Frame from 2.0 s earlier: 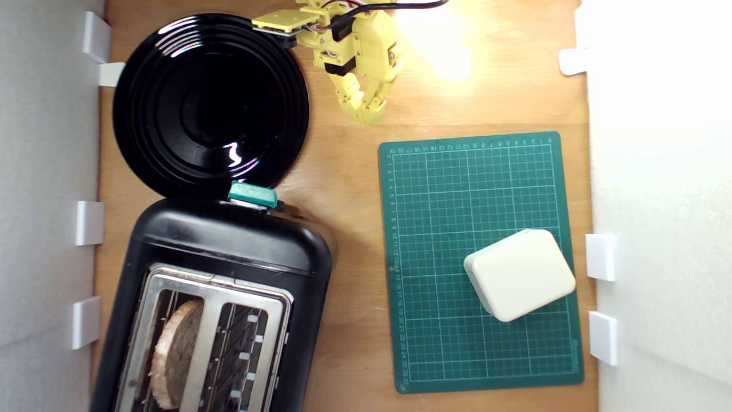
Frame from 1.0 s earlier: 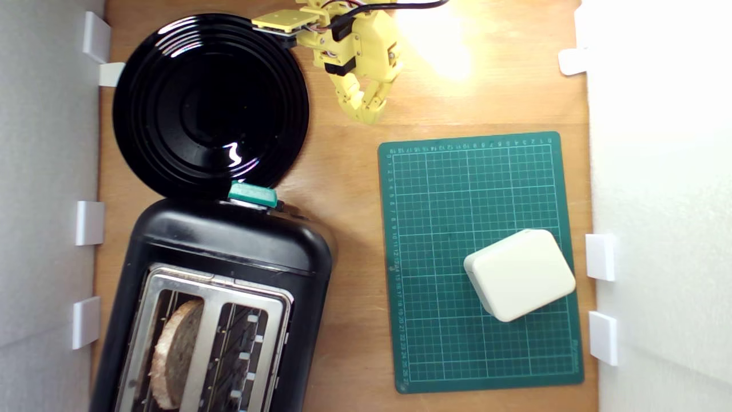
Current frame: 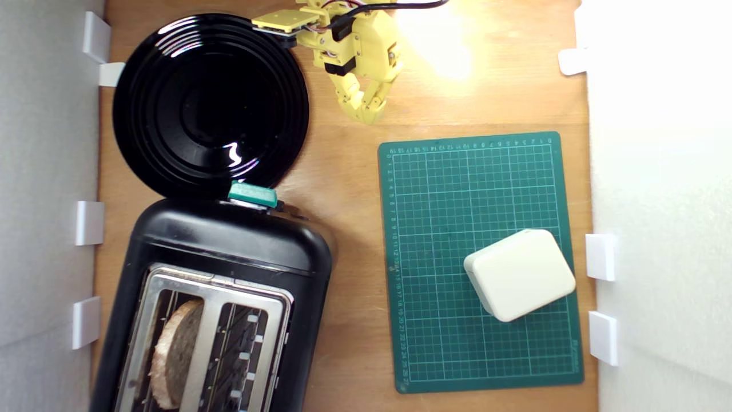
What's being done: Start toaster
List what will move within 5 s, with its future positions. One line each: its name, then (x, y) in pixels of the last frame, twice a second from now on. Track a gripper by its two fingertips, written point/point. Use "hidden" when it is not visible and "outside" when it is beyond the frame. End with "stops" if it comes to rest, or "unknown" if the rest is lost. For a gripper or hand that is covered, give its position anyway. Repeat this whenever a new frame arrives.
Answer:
yellow gripper: (361, 120)/(368, 122) (361, 120)/(368, 122) (371, 119)/(379, 121) (342, 113)/(350, 116) (302, 121)/(311, 125) (281, 139)/(290, 142) (269, 144)/(278, 147) (257, 146)/(267, 149) (247, 153)/(257, 157) (240, 180)/(251, 185) (240, 190)/(250, 195)

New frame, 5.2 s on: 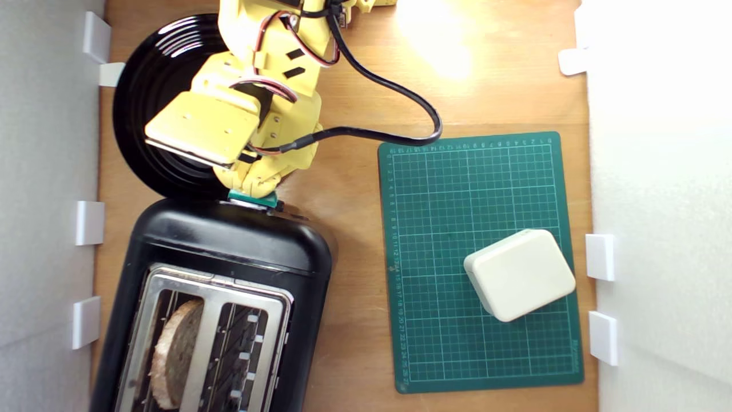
teal toaster lever: (253, 196) (257, 199) (262, 200) stops
slice of bread: (177, 354) (182, 350) (193, 344) hidden hidden hidden hidden hidden hidden hidden hidden
yellow gripper: (241, 190)/(252, 195) (248, 198)/(258, 202) (259, 201)/(269, 204) (265, 203)/(274, 207) (269, 205)/(278, 209) (269, 206)/(279, 210) (269, 207)/(278, 211) (269, 207)/(278, 211) (269, 207)/(278, 211) (277, 192)/(287, 195) (285, 176)/(295, 180)

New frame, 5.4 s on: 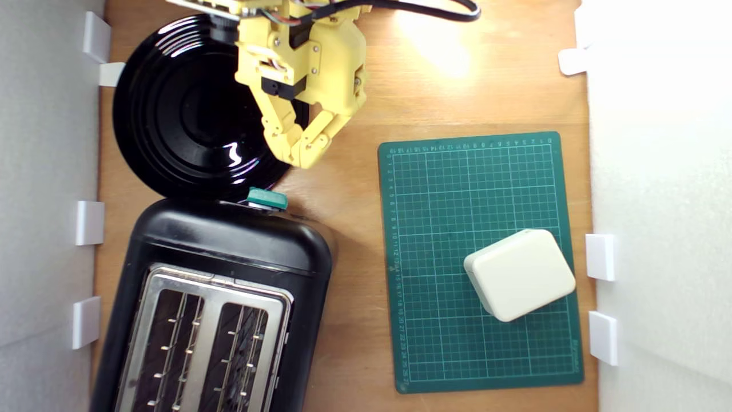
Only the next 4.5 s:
yellow gripper: (292, 164)/(302, 167) (335, 125)/(344, 127) (339, 127)/(348, 129) (343, 130)/(352, 132) (347, 131)/(355, 134) (350, 131)/(358, 133) stops

